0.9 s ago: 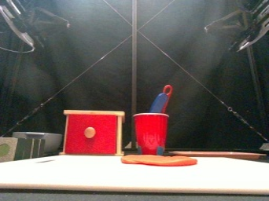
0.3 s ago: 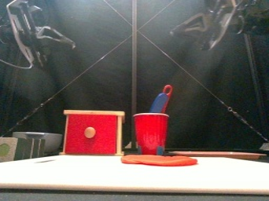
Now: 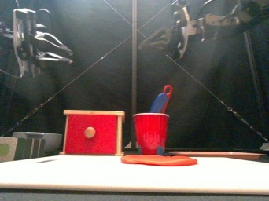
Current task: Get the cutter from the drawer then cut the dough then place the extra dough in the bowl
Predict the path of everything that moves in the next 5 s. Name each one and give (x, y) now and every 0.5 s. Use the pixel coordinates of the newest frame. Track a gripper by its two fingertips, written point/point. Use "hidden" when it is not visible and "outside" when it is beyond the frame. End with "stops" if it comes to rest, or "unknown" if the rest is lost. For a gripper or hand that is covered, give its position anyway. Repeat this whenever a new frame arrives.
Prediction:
left gripper: (72, 54)/(71, 62) (71, 88)/(61, 106) (82, 99)/(69, 115) (85, 109)/(74, 122) (89, 118)/(79, 129) (93, 128)/(84, 136) (94, 128)/(85, 136) (94, 128)/(85, 136) (98, 125)/(88, 135) (102, 128)/(91, 137) (100, 131)/(90, 139)
right gripper: (139, 47)/(141, 49) (106, 78)/(108, 81) (99, 99)/(101, 101) (100, 103)/(102, 105) (100, 107)/(102, 109) (100, 112)/(103, 112) stops

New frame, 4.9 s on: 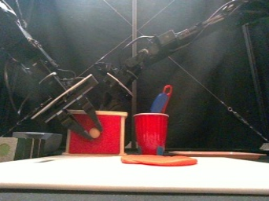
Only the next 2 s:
red drawer with wooden knob: (95, 134) (88, 134) (85, 133) (82, 131) (80, 131)
left gripper: (101, 131)/(91, 139) (93, 131)/(83, 139) (89, 129)/(78, 138) (86, 126)/(73, 137) (84, 125)/(71, 136)

